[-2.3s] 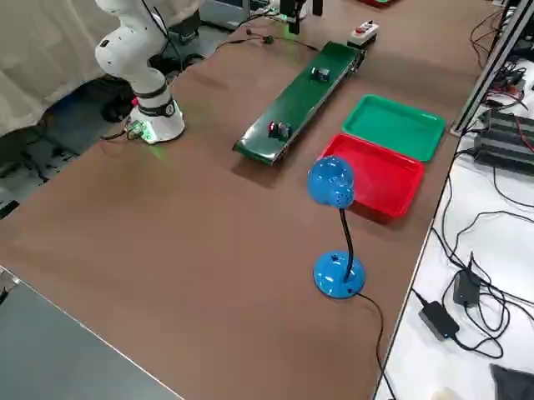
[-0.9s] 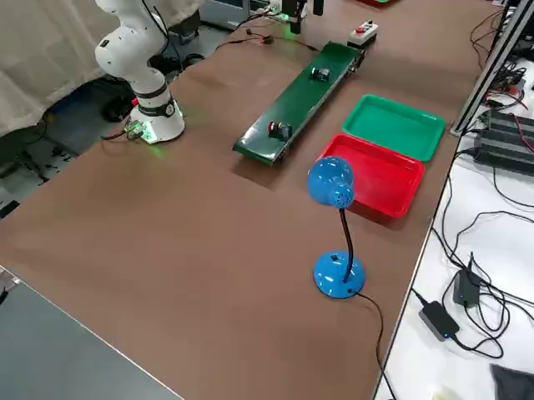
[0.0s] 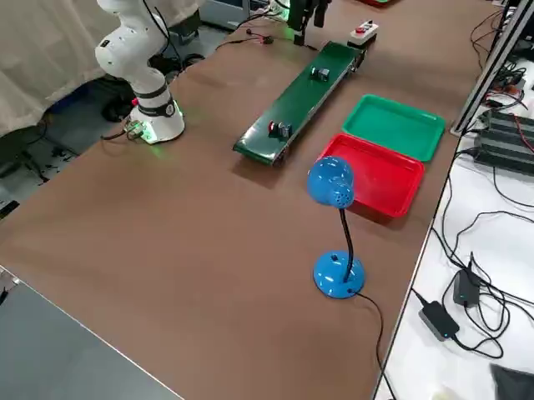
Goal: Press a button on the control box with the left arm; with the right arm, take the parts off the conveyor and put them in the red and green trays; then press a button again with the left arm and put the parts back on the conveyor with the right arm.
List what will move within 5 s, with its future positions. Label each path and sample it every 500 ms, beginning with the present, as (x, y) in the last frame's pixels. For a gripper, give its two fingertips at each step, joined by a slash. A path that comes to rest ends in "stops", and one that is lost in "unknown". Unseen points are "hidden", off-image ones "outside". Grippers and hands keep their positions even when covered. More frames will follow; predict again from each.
robot's left gripper: outside (372, 9)/(372, 9) (363, 19)/(363, 19) (364, 24)/(364, 24) (364, 26)/(364, 26) (364, 27)/(364, 27) (363, 26)/(363, 26) (364, 25)/(364, 25) (364, 26)/(364, 26) (364, 27)/(364, 27) (384, 5)/(386, 3)
robot's right gripper: (300, 44)/(318, 27) (297, 48)/(312, 30) (295, 50)/(310, 32) (293, 56)/(307, 38) (292, 57)/(306, 39) (292, 57)/(306, 39) (292, 57)/(306, 39) (292, 58)/(306, 40) (292, 60)/(306, 42) (293, 62)/(307, 44) (293, 66)/(306, 48)

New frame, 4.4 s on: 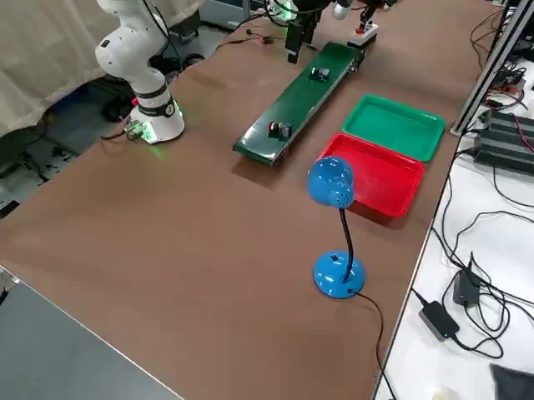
red-capped push-button part: (279, 130) (279, 130) (279, 130) (279, 130) (279, 130) (279, 130) (279, 130) (279, 130) (288, 132) (310, 136) (332, 140)
robot's left gripper: (363, 27)/(363, 27) (376, 13)/(377, 12) outside outside outside outside stops
robot's right gripper: (293, 62)/(307, 44) (293, 63)/(306, 45) (295, 83)/(308, 64) (297, 108)/(312, 91) (292, 126)/(306, 110) (288, 132)/(301, 116) (286, 135)/(297, 120) (280, 138)/(288, 123) (282, 135)/(286, 128) (290, 131)/(293, 125) (331, 135)/(334, 129)

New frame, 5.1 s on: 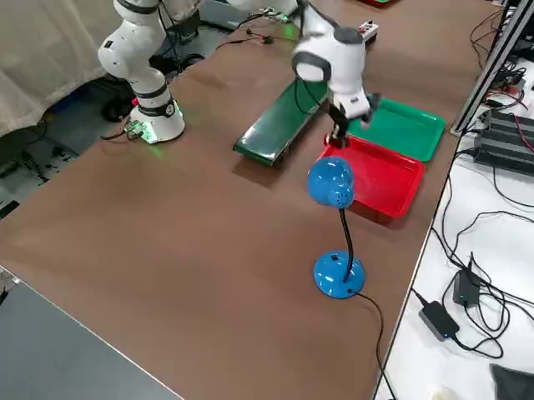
red-capped push-button part: (336, 141) hidden hidden hidden hidden (346, 181) stops
robot's right gripper: (337, 144)/(340, 137) (342, 176)/(345, 169) (344, 178)/(346, 171) (345, 181)/(348, 174) (348, 184)/(351, 176) (357, 182)/(363, 163) (351, 120)/(355, 101) (341, 85)/(347, 70) (330, 80)/(338, 67) (325, 69)/(333, 56) (319, 72)/(326, 60)

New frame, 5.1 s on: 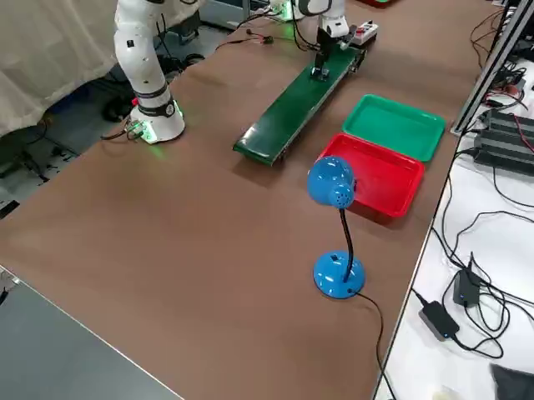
green-capped push-button part: (320, 74) (320, 74) (320, 73) (327, 78) (347, 92) (367, 106) (369, 122) (368, 129) stops
robot's right gripper: (319, 74)/(326, 62) (318, 77)/(324, 67) (319, 77)/(323, 72) (325, 76)/(329, 71) (352, 90)/(357, 85) (370, 110)/(375, 103) (369, 132)/(374, 126) (369, 133)/(374, 127) (367, 135)/(376, 123) (368, 137)/(378, 124) (374, 126)/(384, 112)

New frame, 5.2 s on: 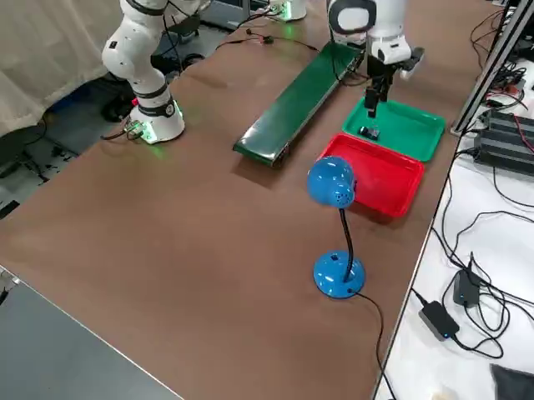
robot's left gripper: outside outside outside outside outside outside outside outside outside (375, 2)/(375, 2) (370, 18)/(370, 18)
robot's right gripper: (372, 116)/(383, 101) (360, 89)/(375, 74) (333, 55)/(354, 40) (311, 34)/(333, 17) (296, 39)/(318, 22) (290, 49)/(310, 32) (284, 51)/(304, 34) stops

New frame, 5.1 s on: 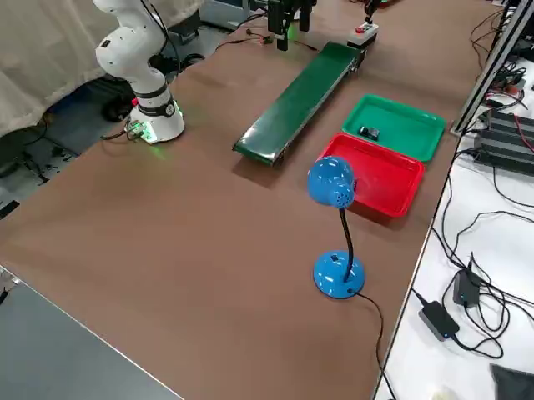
robot's left gripper: (369, 20)/(369, 20) (368, 22)/(368, 22) (367, 24)/(367, 24) (372, 22)/(372, 22) outside outside outside outside stops
robot's right gripper: (284, 49)/(304, 32) (285, 49)/(304, 31) (285, 48)/(304, 31) (285, 48)/(305, 31) (286, 48)/(305, 31) (293, 54)/(310, 37) (301, 63)/(317, 46) (316, 73)/(329, 55) (344, 129)/(354, 110) (352, 168)/(358, 149) (351, 184)/(357, 165)

